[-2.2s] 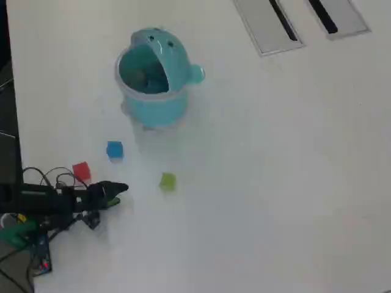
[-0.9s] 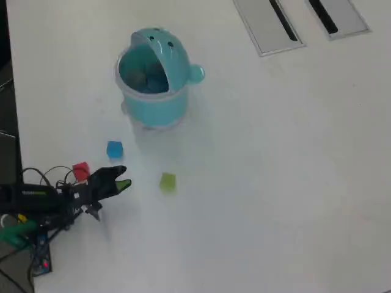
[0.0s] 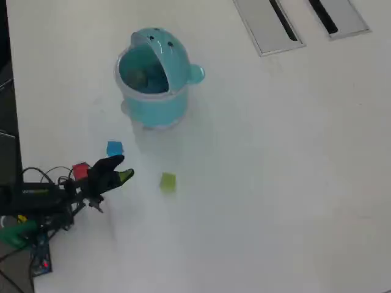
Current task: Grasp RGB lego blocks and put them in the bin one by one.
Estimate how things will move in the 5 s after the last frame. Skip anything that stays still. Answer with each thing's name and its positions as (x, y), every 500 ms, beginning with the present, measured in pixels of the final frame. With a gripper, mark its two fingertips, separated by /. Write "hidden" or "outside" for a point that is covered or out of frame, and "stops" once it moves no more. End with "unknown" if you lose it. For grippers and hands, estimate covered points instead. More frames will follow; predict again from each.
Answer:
gripper: (125, 156)/(130, 166) (131, 139)/(138, 151) (126, 115)/(134, 132) (97, 111)/(109, 123) (82, 131)/(96, 139) (73, 157)/(88, 159) (75, 170)/(90, 167) (76, 175)/(90, 172) (78, 175)/(92, 172) (82, 174)/(93, 171) (84, 172)/(93, 170)

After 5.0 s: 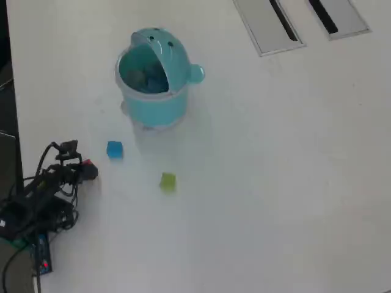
red block: (86, 168) (88, 168) (90, 168) (89, 158) (86, 123) (88, 82) (100, 66) (118, 64) (131, 63) hidden hidden
gripper: (84, 172)/(93, 170) (83, 169)/(95, 166) (84, 164)/(96, 161) (84, 157)/(93, 155) (82, 116)/(93, 119) (81, 73)/(92, 77) (93, 49)/(104, 53) (118, 50)/(128, 54) (128, 58)/(137, 62) (125, 58)/(137, 63) (120, 70)/(134, 77)

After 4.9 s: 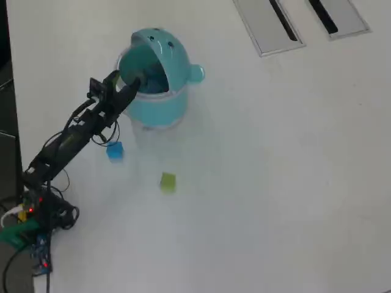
gripper: (121, 67)/(134, 73) (125, 82)/(137, 91) (138, 111)/(148, 122) (147, 130)/(155, 143) (148, 140)/(153, 153) (152, 152)/(156, 166) (148, 158)/(152, 173) (168, 160)/(172, 173) (176, 174)/(179, 187) (171, 168)/(175, 181) (171, 178)/(175, 189)

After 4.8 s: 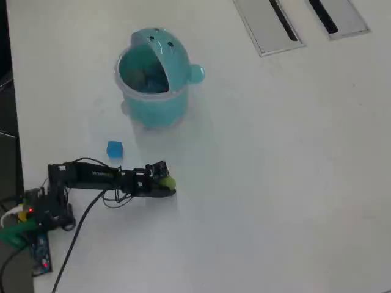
green block: (167, 183) (169, 184) (168, 175) (163, 154) (145, 130) (125, 103) (127, 80) (136, 68) hidden hidden hidden
gripper: (171, 173)/(175, 185) (174, 183)/(176, 191) (177, 165)/(179, 174) (167, 143)/(171, 153) (150, 120)/(155, 129) (120, 87)/(129, 95) (125, 65)/(134, 71) (136, 58)/(144, 62) (131, 58)/(144, 63) (116, 64)/(129, 70) (104, 95)/(118, 101)

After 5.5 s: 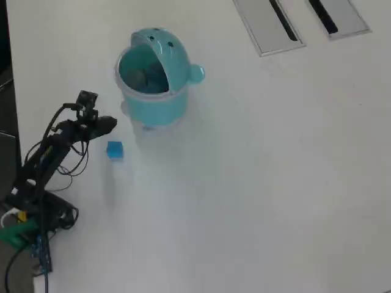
blue block: (115, 150) (115, 150) (115, 150) (115, 150) (115, 150) (115, 150) (116, 150) (118, 147) hidden hidden (107, 66)
gripper: (98, 113)/(112, 117) (96, 128)/(109, 127) (97, 133)/(111, 132) (102, 138)/(115, 137) (105, 141)/(118, 141) (106, 143)/(119, 143) (110, 146)/(121, 146) (113, 146)/(121, 145) (114, 130)/(122, 129) (110, 109)/(118, 109) (103, 80)/(112, 84)

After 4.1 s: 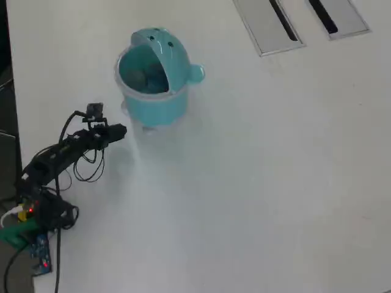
blue block: hidden hidden (107, 66) (123, 60) (148, 74) hidden hidden hidden hidden hidden hidden
gripper: (114, 127)/(122, 126) (108, 104)/(117, 106) (102, 71)/(112, 75) (117, 49)/(126, 53) (131, 54)/(142, 59) (129, 66)/(140, 71) (130, 69)/(141, 79) (135, 85)/(146, 98) (134, 111)/(142, 123) (131, 132)/(137, 143) (131, 159)/(136, 170)

